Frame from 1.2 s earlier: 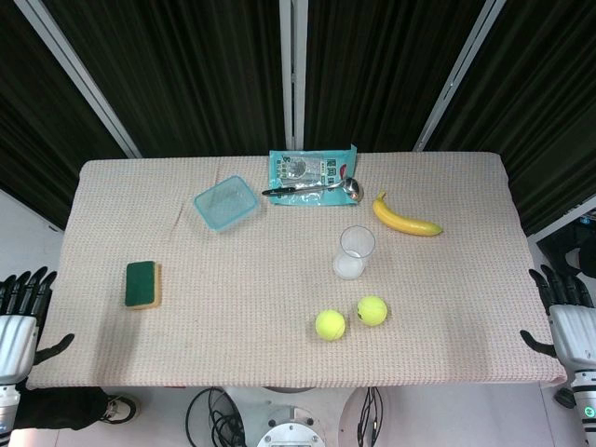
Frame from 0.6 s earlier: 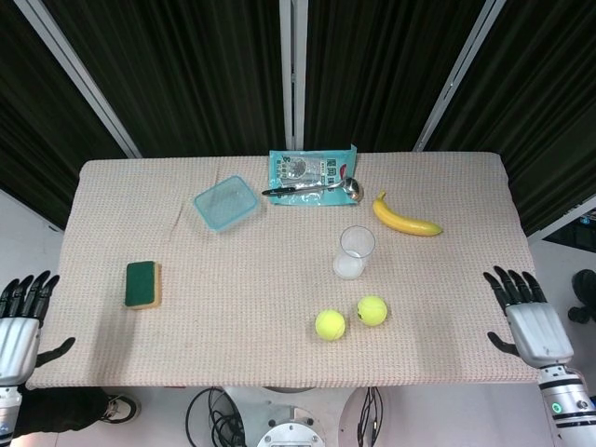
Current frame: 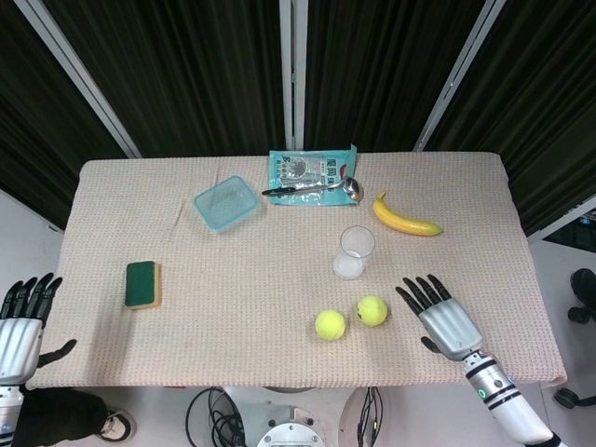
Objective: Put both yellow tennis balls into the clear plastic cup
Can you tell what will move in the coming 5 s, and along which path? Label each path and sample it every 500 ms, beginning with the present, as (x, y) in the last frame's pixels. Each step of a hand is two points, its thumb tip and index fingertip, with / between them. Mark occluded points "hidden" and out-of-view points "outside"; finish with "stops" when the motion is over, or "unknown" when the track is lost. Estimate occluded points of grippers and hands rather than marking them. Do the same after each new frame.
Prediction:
yellow tennis ball: (372, 310) (371, 310) (371, 311) (369, 307) (375, 287) (373, 252) (360, 240) (353, 254) (352, 262) stops
left robot hand: (75, 341)/(61, 277) (74, 341)/(60, 278) (74, 343)/(59, 280) (73, 343)/(58, 279) (75, 343)/(58, 278) (76, 343)/(60, 278) (76, 342)/(61, 278) (74, 341)/(59, 277) (73, 343)/(57, 278) (70, 341)/(53, 278) (67, 339)/(48, 276)
right robot hand: (422, 338)/(396, 288) (389, 332)/(363, 284) (379, 329)/(354, 284) (379, 321)/(358, 285) (384, 302)/(366, 268) (382, 268)/(364, 232) (373, 255)/(355, 210) (360, 273)/(336, 226) (353, 322)/(319, 285) (350, 348)/(311, 316) (342, 345)/(313, 322)

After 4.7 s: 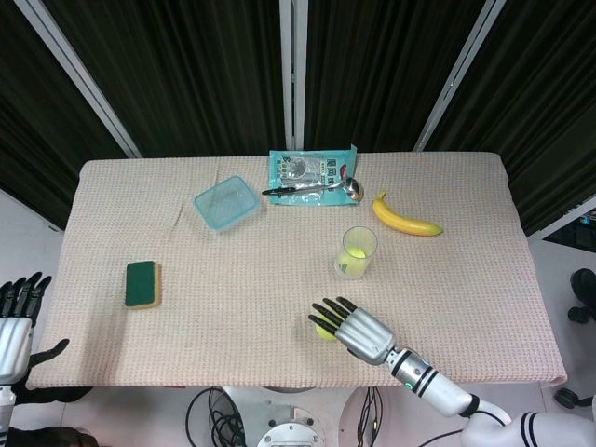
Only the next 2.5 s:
yellow tennis ball: (330, 325) (332, 324) (336, 287) (374, 238) (362, 242) (356, 249)
right robot hand: (347, 347)/(309, 317) (339, 338)/(314, 316) (340, 303)/(319, 276) (372, 254)/(361, 223) (370, 263)/(359, 202) (430, 285)/(431, 229)

